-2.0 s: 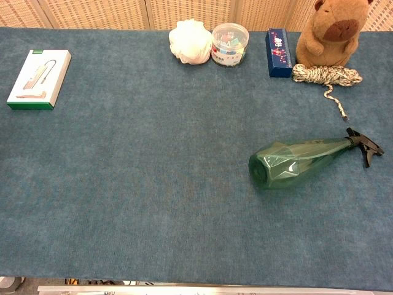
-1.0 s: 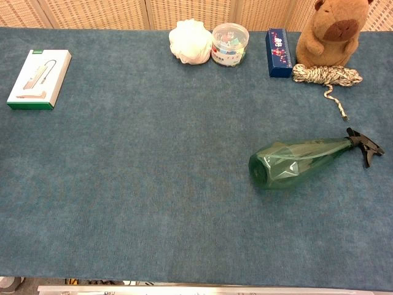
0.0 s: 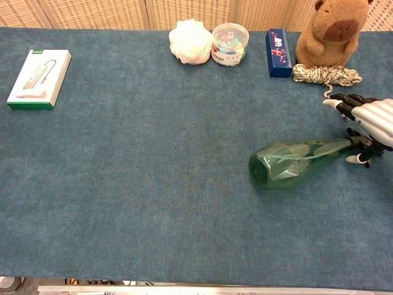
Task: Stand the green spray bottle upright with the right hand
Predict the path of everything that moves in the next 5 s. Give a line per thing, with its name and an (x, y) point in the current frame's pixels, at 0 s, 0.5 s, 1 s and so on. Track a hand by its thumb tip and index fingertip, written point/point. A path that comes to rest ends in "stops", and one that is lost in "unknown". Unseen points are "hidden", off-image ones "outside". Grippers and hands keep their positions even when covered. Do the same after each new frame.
green spray bottle: (305, 160) (302, 161) (302, 162) (305, 160) (296, 159) (289, 167) (289, 166) (289, 165) (289, 165) (290, 159) (292, 149)
right robot hand: (347, 159)/(323, 102) (335, 150)/(311, 95) (318, 130)/(295, 77) (295, 124)/(271, 73) (266, 122)/(241, 72) (246, 133)/(219, 82) (259, 127)/(229, 68) (265, 155)/(227, 92) (271, 182)/(228, 125) (296, 182)/(254, 127) (327, 161)/(289, 106)

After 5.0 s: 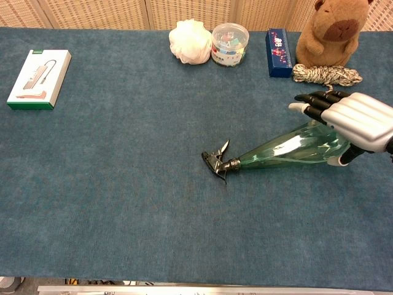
green spray bottle: (292, 149) (297, 144) (297, 144) (297, 144) (298, 145) (300, 146) (294, 137) (290, 106) (287, 84) (294, 84) (301, 87)
right robot hand: (327, 161)/(289, 106) (333, 156)/(297, 99) (314, 167)/(270, 118) (297, 175)/(251, 131) (295, 174)/(255, 138) (292, 171)/(264, 142) (290, 160)/(270, 126) (274, 127)/(270, 83) (270, 108)/(291, 54) (275, 102)/(310, 51) (284, 103)/(318, 56)

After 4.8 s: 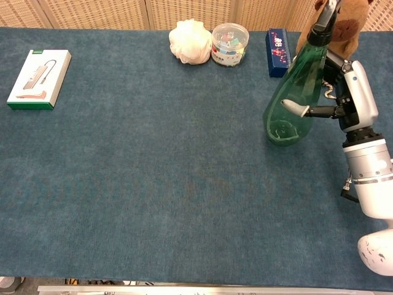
green spray bottle: (298, 85) (305, 89) (310, 92) (315, 90) (319, 88) (325, 88) (325, 87) (319, 86) stops
right robot hand: (282, 101)/(317, 53) (287, 106)/(320, 60) (291, 111)/(321, 55) (299, 112)/(332, 38) (323, 105)/(359, 35) (339, 104)/(375, 36) (340, 106)/(378, 35) (338, 107)/(378, 35) (348, 104)/(387, 31) outside outside

